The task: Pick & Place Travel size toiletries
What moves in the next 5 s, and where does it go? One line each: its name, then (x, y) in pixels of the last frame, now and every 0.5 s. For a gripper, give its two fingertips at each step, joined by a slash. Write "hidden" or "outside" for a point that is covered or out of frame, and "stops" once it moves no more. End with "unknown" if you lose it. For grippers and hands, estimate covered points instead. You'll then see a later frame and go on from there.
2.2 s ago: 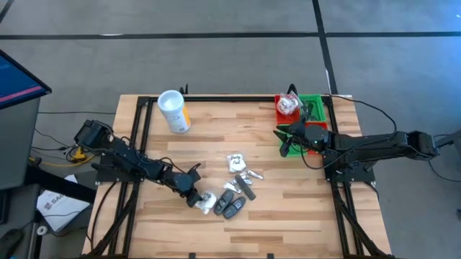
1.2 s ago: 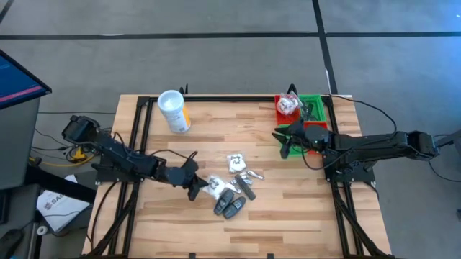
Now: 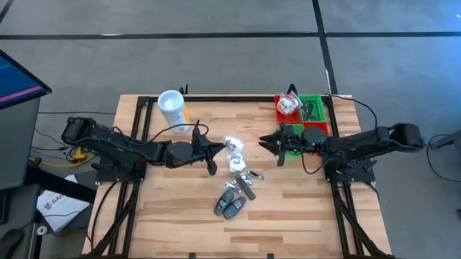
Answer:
small plastic bag of white items: (234, 145) (238, 145) (243, 141) (244, 140) (244, 141) (246, 138) (260, 127) (277, 115) (284, 111) stops
robot's left gripper: (226, 144)/(226, 144) (230, 143)/(230, 143) (235, 139)/(235, 139) (235, 139)/(235, 139) (235, 139)/(235, 140) (233, 138)/(235, 141) (229, 139)/(232, 144) (229, 142)/(232, 148) stops
robot's right gripper: (258, 143)/(259, 139) (250, 145)/(250, 139) (250, 146)/(250, 139) (251, 143)/(251, 139) (251, 141)/(251, 141) (251, 138)/(251, 137) (264, 126)/(264, 126) (281, 113)/(281, 113) (288, 108)/(288, 108) (287, 105)/(287, 105) (291, 103)/(291, 103)

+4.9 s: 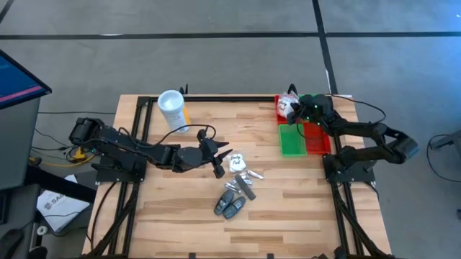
robot's left gripper: (229, 143)/(232, 149) (229, 143)/(232, 149) (230, 145)/(233, 151) (226, 154)/(229, 159) (222, 158)/(224, 162) (223, 167)/(226, 170) (224, 165)/(227, 166) (224, 164)/(227, 166) (228, 165)/(231, 167) (227, 169)/(230, 170) (224, 170)/(227, 171)
robot's right gripper: (290, 104)/(290, 104) (290, 106)/(292, 104) (291, 105)/(295, 102) (284, 115)/(287, 112) (274, 131)/(276, 127) (272, 136)/(274, 132) (271, 138)/(273, 134) stops

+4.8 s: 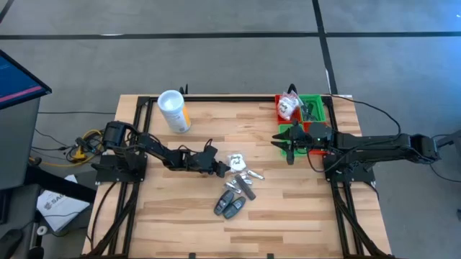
small plastic bag of white items: (236, 163) (237, 162) (240, 162) (244, 161) stops
robot's left gripper: (226, 169)/(229, 170) (226, 168)/(229, 170) (230, 164)/(233, 165) (236, 168)/(236, 168) (232, 164)/(232, 164) stops
robot's right gripper: (270, 142)/(271, 137) (270, 142)/(271, 137) (270, 142)/(271, 137) (270, 142)/(271, 138) (271, 146)/(272, 141) (262, 155)/(263, 151) (256, 162)/(257, 159) (254, 164)/(255, 161) (252, 166)/(253, 163) (250, 166)/(251, 163) (245, 165)/(246, 162)

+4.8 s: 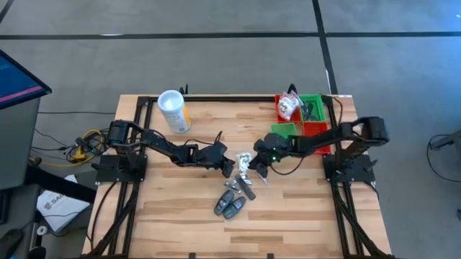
small plastic bag of white items: (244, 162) (246, 161) (247, 160) (247, 160) (244, 159) (242, 158) (245, 152) (260, 134) (272, 120) (282, 107) (285, 108)
robot's right gripper: (247, 167)/(248, 164) (248, 160)/(249, 158) (250, 156)/(251, 154) (253, 155)/(255, 153) (253, 158)/(254, 155) (249, 159)/(249, 159) (248, 149)/(248, 149) (259, 132)/(259, 132) (277, 114)/(277, 114) (291, 103)/(291, 103) (294, 113)/(294, 113)

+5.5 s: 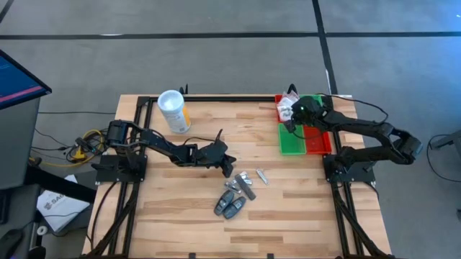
robot's right gripper: (294, 114)/(294, 114) (291, 114)/(294, 112) (292, 112)/(297, 109) (279, 137)/(281, 133) (269, 167)/(271, 163) (262, 180)/(264, 176) (259, 179)/(261, 175) (259, 176)/(261, 173) (261, 173)/(262, 172) (274, 156)/(275, 155) (287, 144)/(289, 143)

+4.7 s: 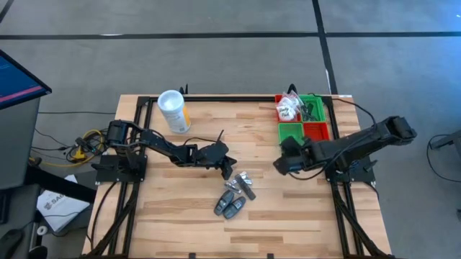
robot's left gripper: (237, 161)/(237, 162) (237, 161)/(237, 162) (237, 161)/(237, 161) (237, 161)/(237, 161) (237, 162)/(237, 162) (237, 172)/(237, 172) (235, 173)/(236, 176) stops
robot's right gripper: (283, 150)/(284, 149) (289, 141)/(291, 140) (290, 138)/(291, 137) (289, 135)/(291, 134) (287, 136)/(292, 132) (280, 143)/(284, 140) (275, 146)/(279, 142) (272, 146)/(276, 142) stops

